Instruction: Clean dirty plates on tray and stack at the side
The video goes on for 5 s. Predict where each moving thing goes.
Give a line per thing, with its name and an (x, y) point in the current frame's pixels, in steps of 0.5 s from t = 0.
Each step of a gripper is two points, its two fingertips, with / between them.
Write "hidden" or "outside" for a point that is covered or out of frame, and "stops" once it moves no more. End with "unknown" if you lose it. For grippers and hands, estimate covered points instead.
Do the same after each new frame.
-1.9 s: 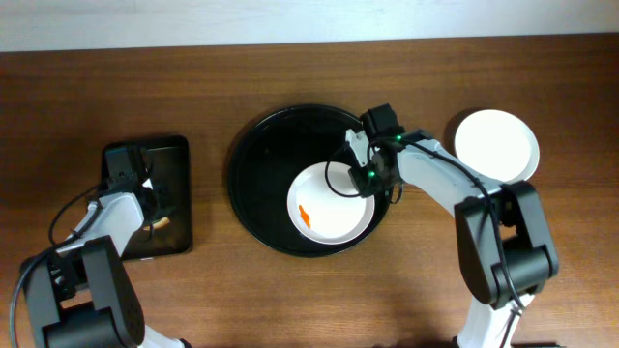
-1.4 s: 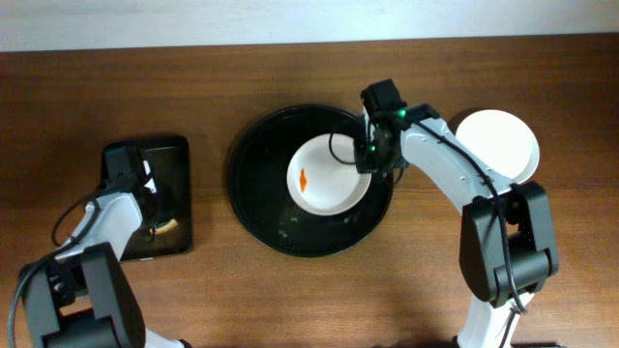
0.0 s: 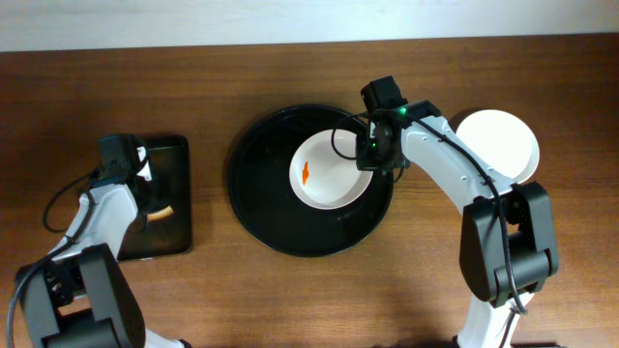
green and yellow sponge: (157, 202) (157, 202) (157, 201) (158, 203) (158, 203) (164, 189) (229, 130) (319, 154) (322, 169) (311, 172) (294, 170)
robot's left gripper: (147, 200)/(155, 197) (147, 204)/(160, 200) (153, 195)/(156, 194) (145, 195)/(162, 190) (158, 204)/(160, 203) (153, 189)/(153, 189) (236, 121)/(236, 121) (323, 155)/(323, 155) (325, 173)/(325, 173) (313, 174)/(313, 174) (289, 166)/(289, 166)

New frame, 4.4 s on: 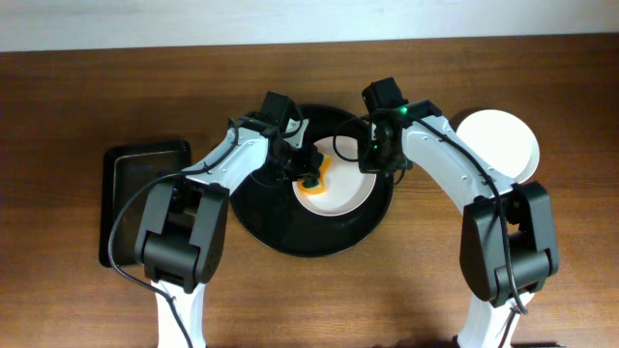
white plate with sauce smear: (335, 176) (342, 172) (350, 169) (358, 153) (360, 142) (360, 142) (359, 142) (358, 143) (353, 142) (432, 120) (487, 132)
green and yellow sponge: (313, 172) (297, 170) (280, 168) (280, 162) (278, 156) (244, 168) (200, 185) (157, 202) (157, 213) stops
robot's left gripper: (315, 175)/(315, 175) (292, 169)/(292, 169) (269, 162)/(269, 162) (279, 161)/(279, 161) (280, 152)/(280, 152) (280, 153)/(280, 153) (264, 150)/(264, 150) (141, 184)/(141, 184) (117, 194)/(165, 177) (147, 146)/(197, 134) (165, 141)/(215, 133)
robot's right gripper: (374, 167)/(374, 167) (370, 169)/(370, 168) (383, 164)/(383, 164) (394, 141)/(394, 141) (386, 131)/(386, 131) (387, 130)/(387, 130) (388, 130)/(388, 130) (384, 133)/(384, 133) (382, 134)/(382, 134) (470, 121)/(470, 121) (543, 154)/(543, 154)

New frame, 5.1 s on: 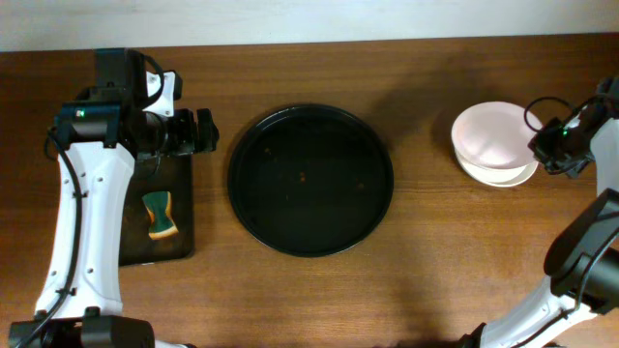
robot's left gripper: (165, 141)/(215, 133) (165, 142)/(215, 134) (108, 186)/(178, 180) (99, 260)/(172, 251) (101, 269)/(173, 260) (100, 269)/(173, 260) (100, 269)/(173, 260) (101, 269)/(174, 260) (70, 228)/(146, 214) (115, 219)/(177, 210) (145, 225)/(198, 218)
robot's right gripper: (535, 156)/(535, 156) (530, 124)/(547, 136) (421, 183)/(474, 164) (428, 205)/(483, 183) (460, 226)/(523, 213) (439, 216)/(492, 208) stops

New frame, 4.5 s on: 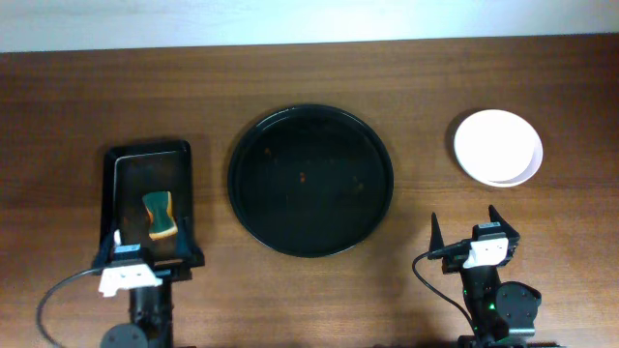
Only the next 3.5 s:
robot's left gripper: (115, 219)/(177, 210) (145, 225)/(198, 218) stops

